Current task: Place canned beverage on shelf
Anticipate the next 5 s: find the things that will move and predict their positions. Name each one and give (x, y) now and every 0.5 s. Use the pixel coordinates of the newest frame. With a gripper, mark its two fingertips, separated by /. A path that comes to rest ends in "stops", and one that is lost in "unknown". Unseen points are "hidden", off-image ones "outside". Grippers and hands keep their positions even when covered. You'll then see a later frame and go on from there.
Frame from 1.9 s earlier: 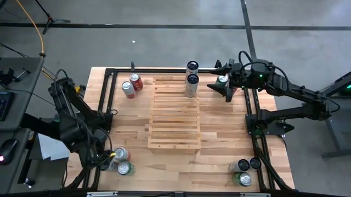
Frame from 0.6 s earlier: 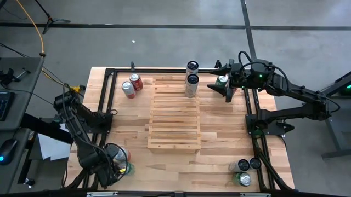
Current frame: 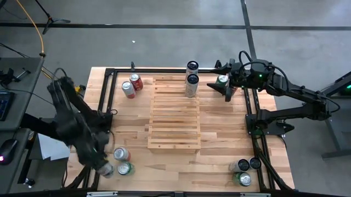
tall silver can: (104, 168) (126, 127) (153, 93) (167, 81) (171, 80) (174, 81) (176, 85) (178, 90) (180, 90) (186, 81) (183, 65)
robot's left gripper: (91, 159)/(98, 165) (113, 120)/(115, 124) (143, 87)/(146, 99) (153, 75)/(156, 88) (157, 76)/(160, 89) (161, 81)/(163, 93) (161, 79)/(164, 91) (164, 82)/(166, 94) (164, 82)/(167, 96) (140, 71)/(146, 87) (154, 70)/(154, 79)
robot's right gripper: (207, 84)/(209, 72) (207, 85)/(207, 74) (199, 79)/(194, 76) (196, 83)/(190, 78) (193, 81)/(188, 75) (190, 88)/(186, 83) (190, 90)/(185, 85) (188, 91)/(184, 86) (188, 91)/(184, 87) (197, 84)/(194, 79) (190, 68)/(190, 61)

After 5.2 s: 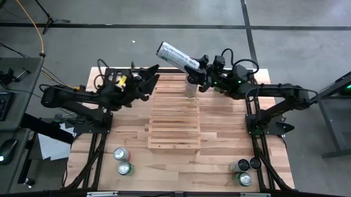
tall silver can: (178, 58) (174, 63) (172, 66) (170, 71) (166, 77) (164, 75) (169, 73) (176, 74) stops
robot's left gripper: (160, 66)/(160, 75) (167, 58)/(169, 67) (166, 57)/(168, 65) (156, 53)/(159, 59) (155, 68)/(160, 76) (165, 69)/(171, 75) (167, 62)/(174, 68) (177, 65)/(182, 72) (178, 65)/(184, 75) (174, 60)/(183, 72) (158, 64)/(162, 77)
robot's right gripper: (185, 65)/(185, 58) (181, 72)/(180, 65) (178, 75)/(178, 68) (184, 78)/(183, 66) (193, 78)/(194, 66) (200, 74)/(202, 62) stops

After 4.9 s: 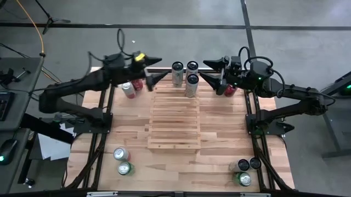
red soda can: (231, 88) (231, 88) (231, 88) (231, 88) (231, 88) (231, 88) (232, 88) (231, 93) (219, 111) (197, 110) (188, 107)
robot's left gripper: (162, 60)/(168, 72) (143, 65)/(146, 79) (143, 66)/(146, 80) (143, 66)/(146, 80) (143, 67)/(146, 81) (143, 67)/(146, 80) (143, 67)/(146, 80) (143, 66)/(146, 80) (141, 64)/(146, 76) (135, 57)/(143, 67) (135, 56)/(143, 67)
robot's right gripper: (200, 73)/(203, 62) (200, 74)/(203, 62) (200, 74)/(203, 62) (208, 73)/(218, 65) (229, 87)/(242, 86) (228, 87)/(239, 80) (228, 92)/(236, 84) (232, 90)/(238, 84) (223, 113)/(223, 103) (197, 110)/(199, 98) (191, 108)/(195, 98)

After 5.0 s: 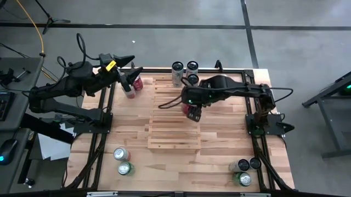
red soda can: (188, 107) (189, 102) stops
red soda can: (137, 82) (137, 82) (137, 82) (137, 82) (137, 82) (137, 82) (137, 82) (137, 82) (137, 82) (137, 82) (144, 86)
robot's left gripper: (135, 56)/(143, 67) (135, 57)/(142, 66) (135, 57)/(143, 66) (135, 58)/(142, 67) (129, 57)/(135, 66) (128, 64)/(141, 68) (130, 74)/(142, 77) (130, 75)/(142, 77) (129, 77)/(141, 79) (129, 79)/(140, 81) (129, 78)/(138, 80)
robot's right gripper: (191, 108)/(195, 98) (191, 104)/(195, 94) (191, 104)/(196, 92) (191, 104)/(196, 91) (200, 101)/(206, 87) (221, 89)/(230, 78) (217, 98)/(226, 89) stops

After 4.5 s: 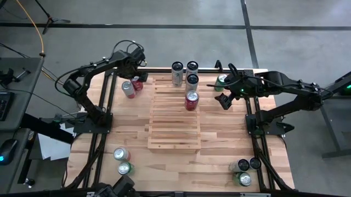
red soda can: (137, 82) (144, 86) (152, 90) (160, 95) (165, 98) (169, 102) (173, 104) (175, 103) (177, 103) stops
robot's left gripper: (129, 79)/(140, 81) (129, 78)/(138, 80) (124, 57)/(133, 61) (152, 86)/(157, 96) (170, 95)/(172, 107) (171, 95)/(173, 108) (173, 94)/(174, 108) (176, 95)/(177, 109) stops

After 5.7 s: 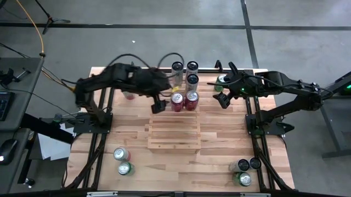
robot's left gripper: (164, 85)/(169, 102) (147, 88)/(154, 100) (143, 85)/(148, 94) stops
robot's right gripper: (213, 96)/(222, 87) (216, 96)/(226, 88) (220, 78)/(232, 76) (216, 76)/(228, 76) (216, 80)/(228, 79) (222, 80)/(231, 78) (218, 114)/(221, 104) (197, 121)/(200, 108) (190, 118)/(195, 107) (187, 118)/(194, 107) (187, 117)/(194, 105)

